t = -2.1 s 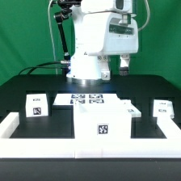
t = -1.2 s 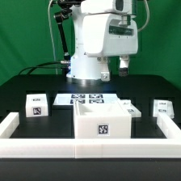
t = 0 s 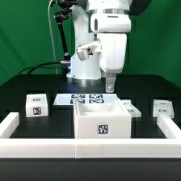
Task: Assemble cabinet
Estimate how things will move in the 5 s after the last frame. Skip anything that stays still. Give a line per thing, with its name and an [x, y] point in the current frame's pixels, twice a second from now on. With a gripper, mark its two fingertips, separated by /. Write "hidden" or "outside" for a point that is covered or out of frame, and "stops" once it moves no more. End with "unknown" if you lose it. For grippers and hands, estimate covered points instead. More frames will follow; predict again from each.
white cabinet body: [102, 120] [102, 120] [102, 120] [102, 120] [102, 120] [101, 119] [101, 119] [110, 121] [127, 125] [140, 127] [140, 127]
gripper: [109, 91]/[104, 85] [107, 99]/[103, 91] [106, 103]/[102, 93] [106, 111]/[102, 100] [105, 112]/[103, 104] [104, 108]/[104, 107] [104, 108]/[104, 107] [112, 110]/[112, 110] [130, 114]/[130, 114] [142, 115]/[142, 115] [141, 114]/[141, 113]

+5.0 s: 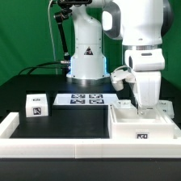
white cabinet door: [163, 109] [163, 109] [163, 109] [163, 109] [163, 109] [163, 109] [164, 109] [164, 109] [162, 105] [152, 99] [143, 98]
gripper: [141, 114]/[141, 113] [138, 104]/[135, 96] [149, 97]/[150, 89] [152, 100]/[154, 92] [159, 102]/[161, 94] [161, 109]/[162, 100] [162, 109]/[163, 102] [162, 106]/[162, 105] [162, 105]/[162, 105] [149, 95]/[148, 94] [142, 95]/[142, 94]

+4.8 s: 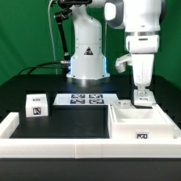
white cabinet door: [144, 98] [142, 98] [141, 99] [142, 100] [143, 101] [144, 103] [147, 107] [148, 109] [150, 114] [151, 116] [151, 116]
gripper: [142, 94]/[142, 94] [139, 94]/[139, 94] [138, 96]/[138, 95] [138, 96]/[138, 95] [138, 96]/[138, 96] [141, 99]/[141, 99] [144, 104]/[144, 103] [144, 104]/[144, 104] [147, 112]/[147, 111] [148, 113]/[147, 112] [148, 113]/[145, 106]

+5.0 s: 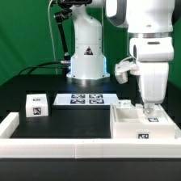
white cabinet door: [127, 108] [127, 108] [127, 108] [127, 108] [127, 108] [127, 108] [127, 108] [127, 108] [126, 108] [126, 108] [124, 105]
gripper: [148, 113]/[145, 106] [143, 96]/[139, 87] [140, 94]/[136, 86] [138, 91]/[128, 83] [130, 94]/[122, 86] [129, 97]/[117, 89] [130, 100]/[118, 91] [128, 107]/[117, 97] [127, 109]/[119, 100] [123, 105]/[122, 103] [123, 105]/[122, 104]

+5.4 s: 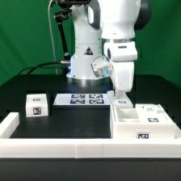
white cabinet door: [120, 100] [119, 97] [117, 94] [119, 94] [119, 96] [119, 98] [119, 100] [118, 100] [118, 101] [119, 102] [122, 105]
gripper: [118, 98]/[117, 97] [114, 90]/[114, 89] [115, 90]/[114, 89] [117, 90]/[117, 90] [116, 93]/[116, 93] [116, 93]/[116, 92] [117, 95]/[117, 95] [116, 96]/[116, 96] [115, 97]/[115, 96] [116, 98]/[115, 98] [117, 99]/[117, 99]

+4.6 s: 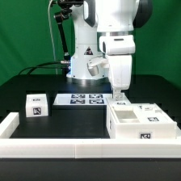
white cabinet door: [150, 115] [151, 115] [153, 116] stops
white cabinet door: [119, 102] [123, 106] [127, 109] [129, 113] [130, 115] stops
gripper: [116, 98]/[115, 98] [118, 101]/[118, 100] [123, 106]/[122, 105] [125, 109]/[124, 108] [127, 112]/[126, 111] [126, 110]/[126, 109] [126, 106]/[120, 100] [107, 84]/[114, 85] [108, 85]/[117, 86] [107, 86]/[131, 85] [105, 88]/[133, 86]

